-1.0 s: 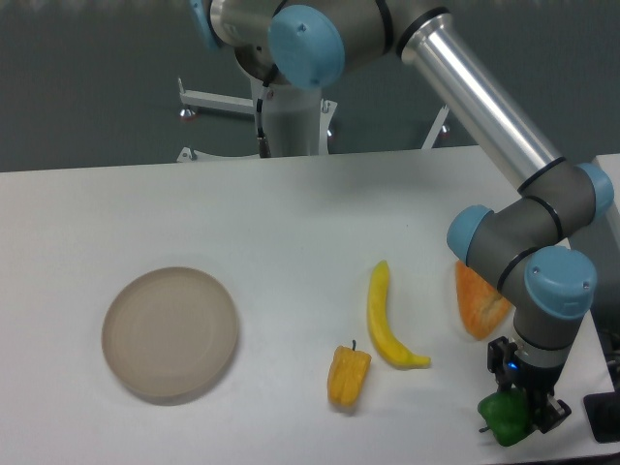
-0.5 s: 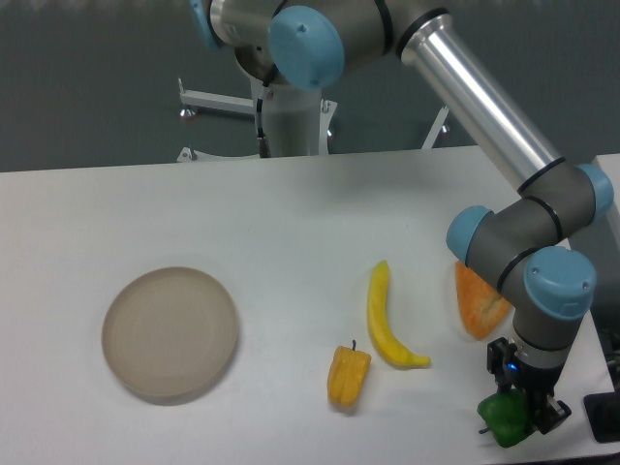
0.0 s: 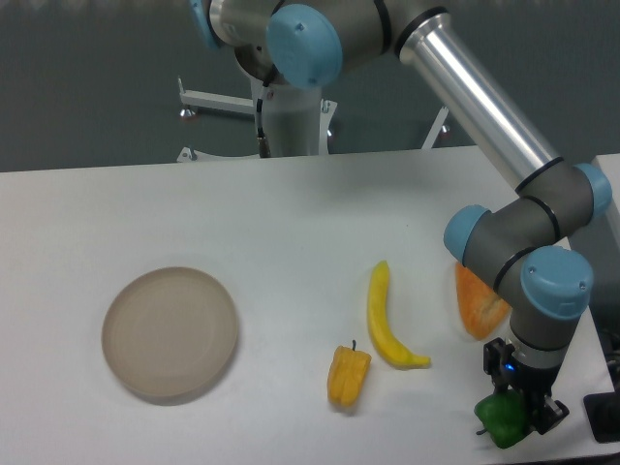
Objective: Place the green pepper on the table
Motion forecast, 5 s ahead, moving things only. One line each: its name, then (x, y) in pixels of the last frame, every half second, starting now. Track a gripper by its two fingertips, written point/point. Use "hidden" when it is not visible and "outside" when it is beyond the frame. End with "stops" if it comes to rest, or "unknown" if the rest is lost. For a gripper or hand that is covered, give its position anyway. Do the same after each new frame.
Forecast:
green pepper: (504, 418) (492, 417) (456, 380) (387, 293) (340, 248) (297, 255) (292, 272) (294, 278) (297, 281) (299, 283) (301, 284)
gripper: (521, 422)/(508, 407) (511, 418)/(498, 405) (468, 381)/(454, 368) (401, 295)/(388, 284) (349, 245)/(337, 234) (310, 257)/(297, 247) (304, 276)/(293, 265) (306, 282)/(295, 271) (310, 284)/(299, 272) (316, 289)/(295, 268) (332, 293)/(297, 260)

